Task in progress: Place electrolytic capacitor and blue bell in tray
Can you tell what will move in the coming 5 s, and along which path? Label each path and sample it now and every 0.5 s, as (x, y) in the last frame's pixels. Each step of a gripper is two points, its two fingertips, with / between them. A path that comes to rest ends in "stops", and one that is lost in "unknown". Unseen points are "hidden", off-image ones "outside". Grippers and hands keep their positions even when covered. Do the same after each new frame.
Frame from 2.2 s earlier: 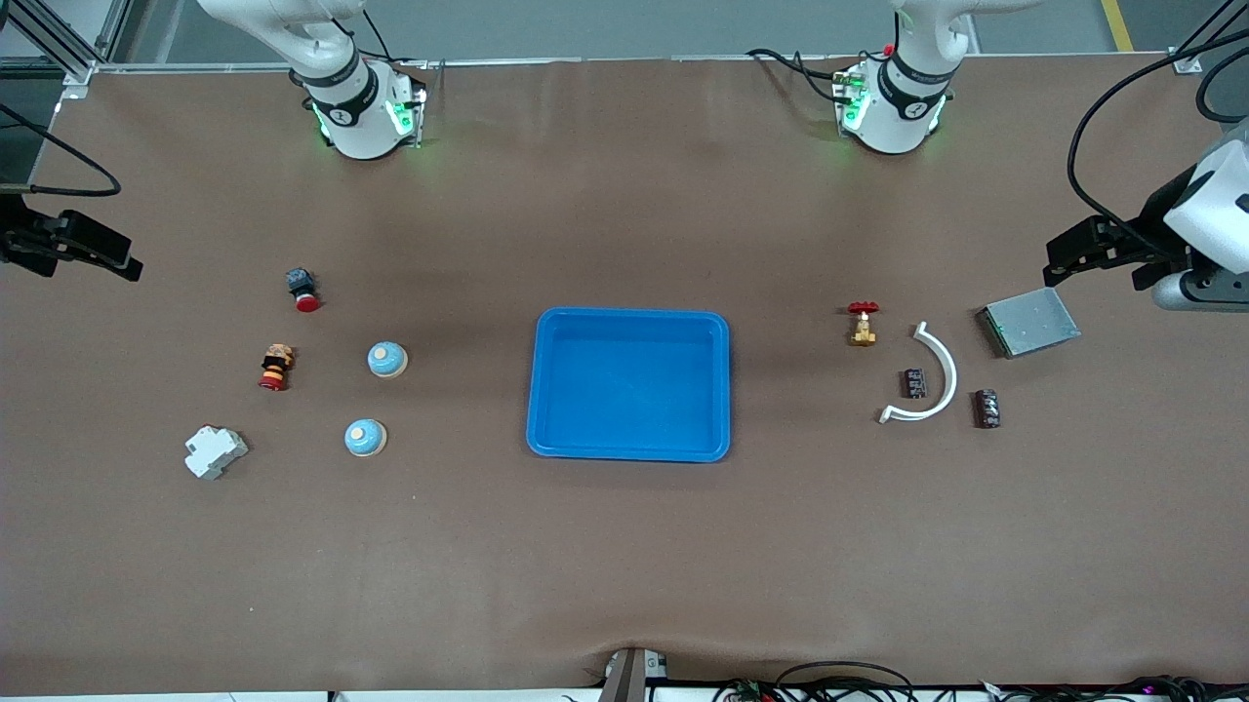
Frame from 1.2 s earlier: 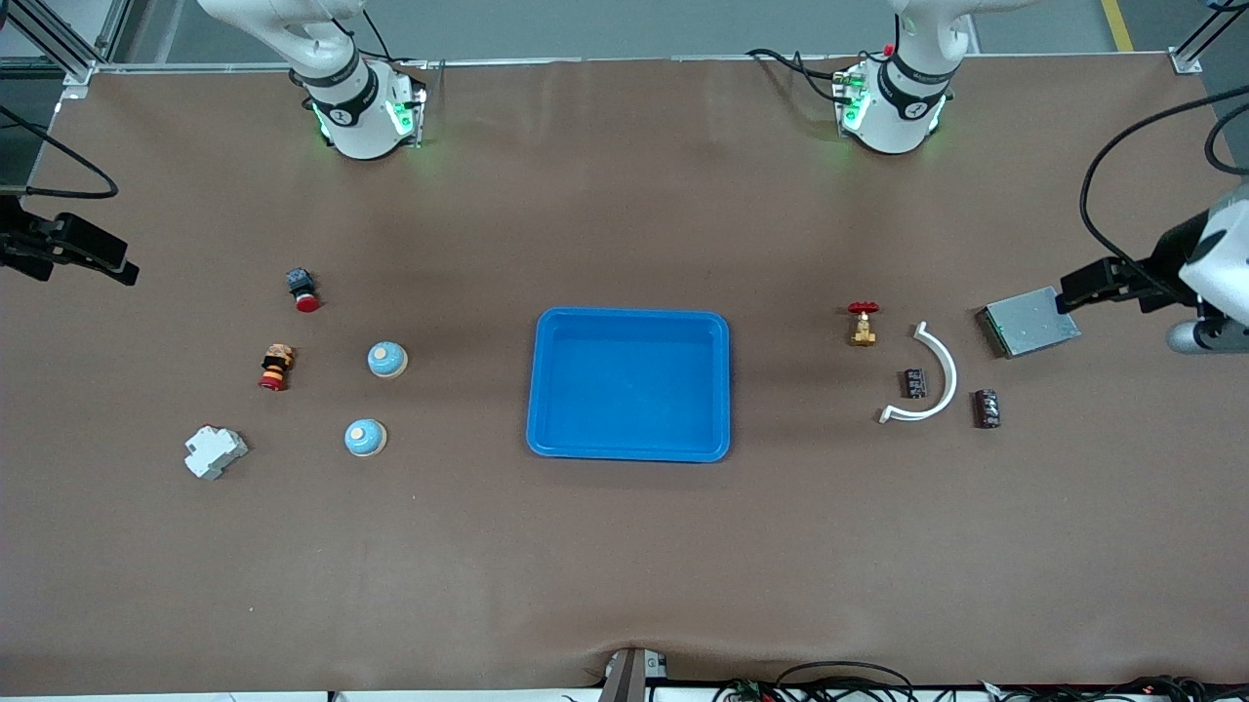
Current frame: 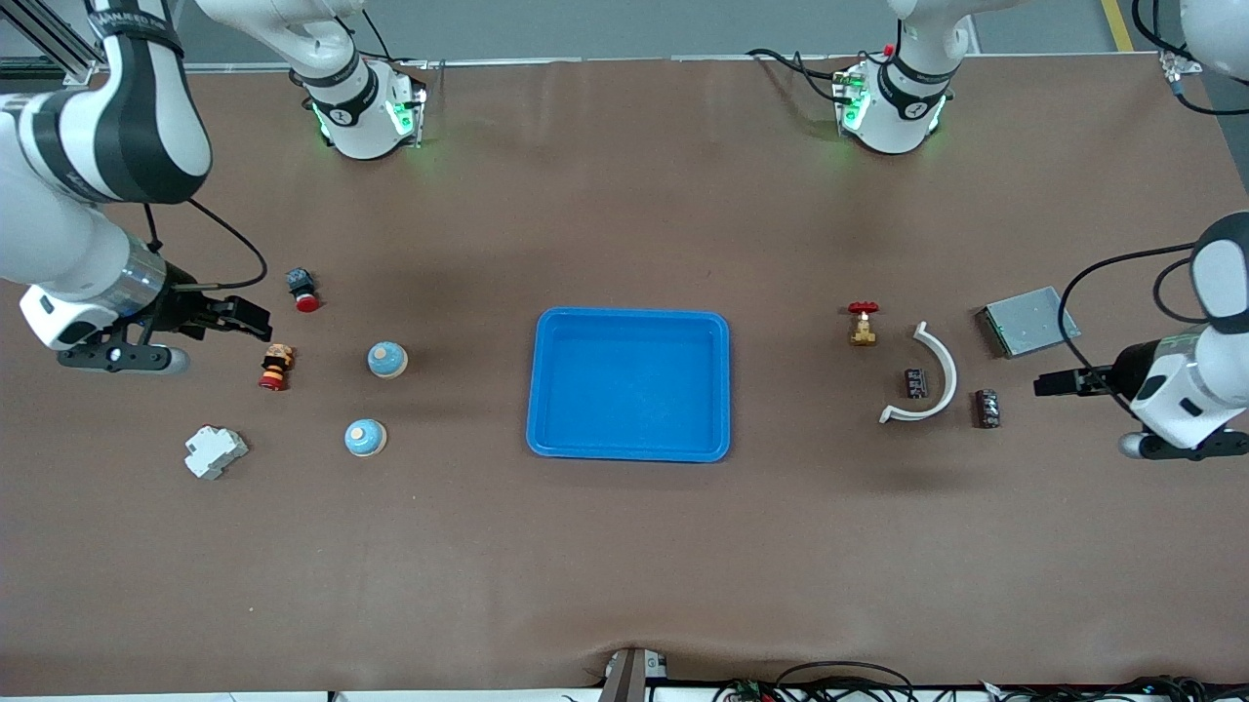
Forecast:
light blue bell: (386, 359) (386, 359) (386, 359) (386, 359) (386, 359) (389, 360) (390, 361) (391, 362) (406, 366) (442, 366) (507, 355)
long black electrolytic capacitor: (987, 408) (987, 408) (987, 408) (987, 408) (987, 408) (987, 408) (987, 408) (987, 408) (997, 411) (1002, 416) (955, 418)
robot's left gripper: (1039, 389)/(1099, 385) (1000, 404)/(1055, 400) (982, 414)/(1036, 406) (973, 424)/(1024, 414) (959, 419)/(1008, 409) (960, 414)/(1009, 404) (959, 412)/(1007, 402) (975, 410)/(997, 405) (979, 411)/(995, 407) (1004, 414)/(1021, 409) (949, 419)/(966, 408)
robot's right gripper: (205, 334)/(267, 335) (252, 346)/(308, 347) (305, 352)/(357, 353) (332, 361)/(381, 363) (347, 362)/(395, 364) (368, 357)/(416, 359) (370, 355)/(417, 358) (374, 357)/(413, 359) (377, 359)/(410, 361) (427, 361)/(461, 362) (491, 342)/(526, 347)

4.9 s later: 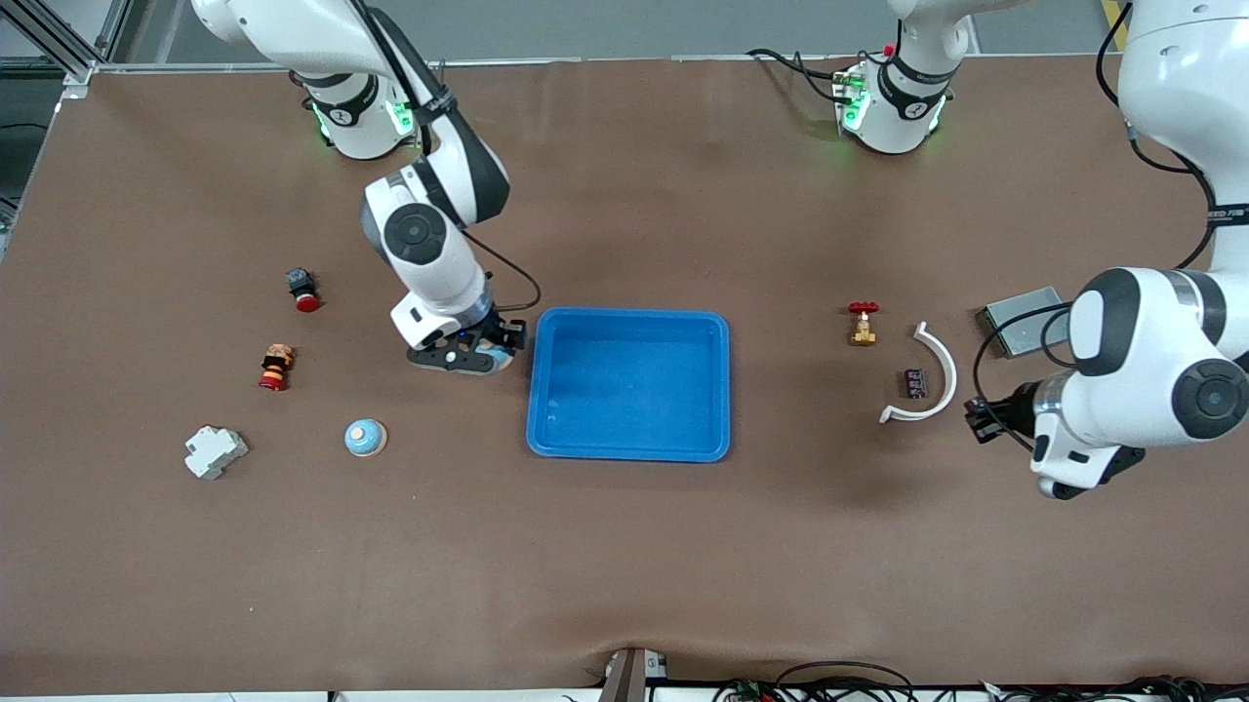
light blue bell: (494, 355) (546, 357) (570, 363) (578, 367) stops
long black electrolytic capacitor: (984, 419) (873, 413) (779, 396) (715, 369) hidden hidden hidden hidden hidden hidden (681, 353)
robot's left gripper: (971, 419)/(988, 410) (868, 408)/(883, 394) (784, 381)/(797, 367) (728, 352)/(740, 338) (703, 340)/(715, 326) (689, 359)/(701, 346) (682, 368)/(693, 355) (672, 360)/(683, 347) (669, 363)/(687, 342) (662, 371)/(694, 333) (697, 350)/(741, 315)
robot's right gripper: (476, 346)/(511, 350) (525, 344)/(560, 351) (552, 349)/(585, 358) (562, 357)/(594, 366) (570, 359)/(602, 369) (571, 353)/(617, 369) (540, 366)/(591, 378) (451, 401)/(505, 416) (371, 431)/(427, 436) (342, 446)/(397, 445) (319, 452)/(372, 447)

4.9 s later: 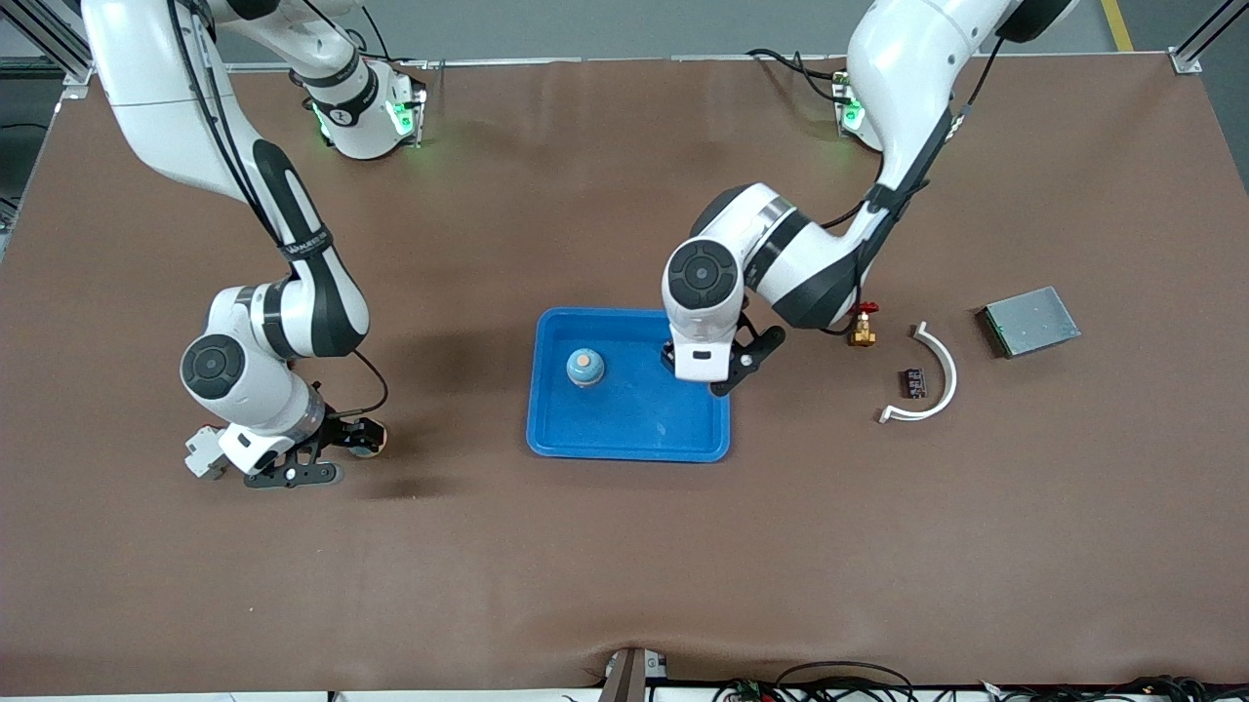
light blue bell: (365, 437) (365, 438) (365, 439) (365, 439) (365, 439) (394, 429) (456, 416) (517, 403) (564, 396) (570, 403) (577, 410)
robot's left gripper: (684, 358)/(725, 320) (755, 339)/(811, 313) (860, 346)/(924, 329) (899, 366)/(961, 354) (879, 371)/(936, 364) (895, 372)/(949, 367) (891, 386)/(943, 381) (884, 389)/(935, 384) (880, 388)/(931, 382) (887, 387)/(919, 384) (893, 389)/(911, 386)
robot's right gripper: (321, 452)/(374, 447) (327, 446)/(379, 441) (329, 444)/(380, 439) (332, 441)/(383, 436) (347, 441)/(381, 437) (374, 429)/(409, 428) (456, 407)/(491, 413) (527, 388)/(560, 400) (552, 382)/(583, 396) (564, 390)/(595, 404) (568, 397)/(598, 411)

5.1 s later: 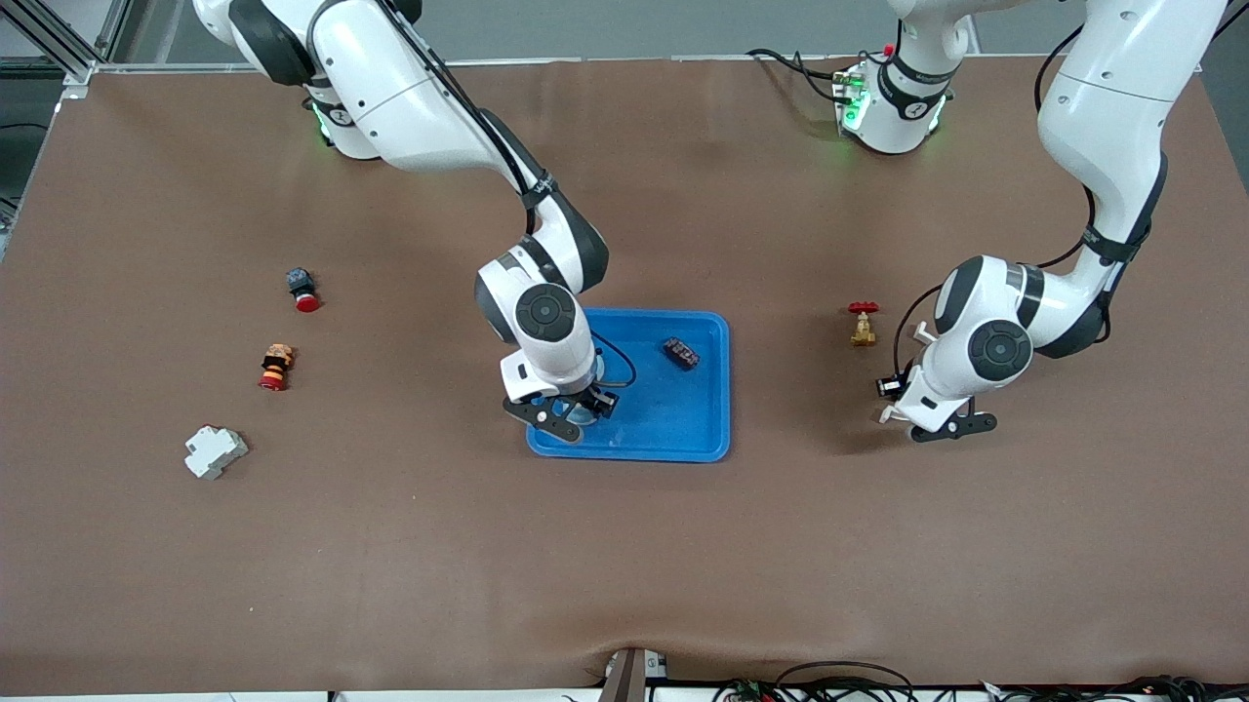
short black electrolytic capacitor: (892, 386) (882, 399) (839, 407) (784, 412) (743, 421) (701, 429) (686, 423) (677, 419) (677, 419) (682, 414) (688, 407)
robot's left gripper: (893, 390)/(911, 387) (887, 397)/(906, 391) (841, 406)/(858, 394) (771, 410)/(783, 394) (707, 418)/(719, 402) (702, 426)/(713, 411) (683, 422)/(695, 407) (680, 417)/(691, 403) (678, 421)/(695, 399) (676, 429)/(708, 390) (703, 422)/(740, 382)
robot's right gripper: (568, 398)/(598, 412) (565, 403)/(596, 416) (562, 406)/(593, 419) (559, 406)/(599, 422) (557, 403)/(604, 420) (546, 394)/(597, 410) (446, 424)/(504, 436) (303, 464)/(365, 464) (209, 442)/(274, 440) (139, 386)/(209, 386) (78, 332)/(153, 333)

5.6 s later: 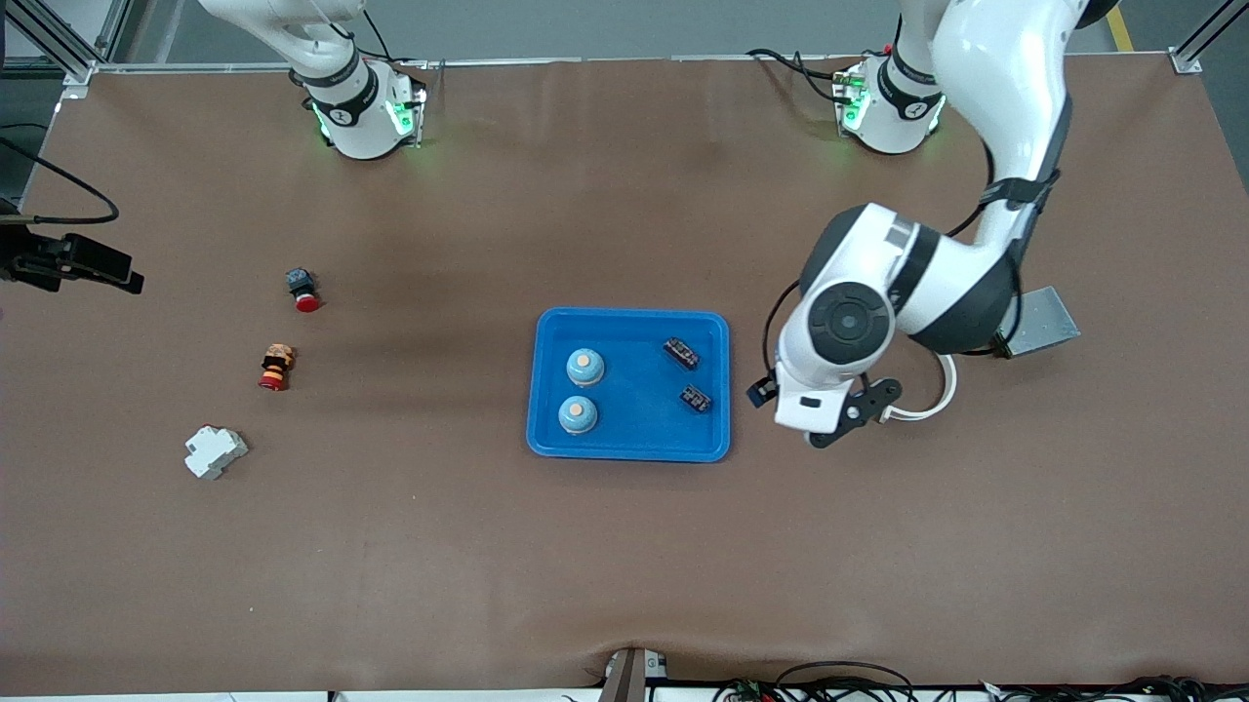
robot's left gripper: (770, 389)/(820, 355) (844, 363)/(904, 337) (926, 326)/(992, 312) (978, 306)/(1044, 297) (987, 286)/(1054, 276) (1035, 298)/(1111, 288) (1035, 299)/(1113, 291) (1020, 301)/(1097, 295) (1027, 303)/(1104, 296) (1034, 301)/(1110, 294) (1038, 298)/(1114, 292)

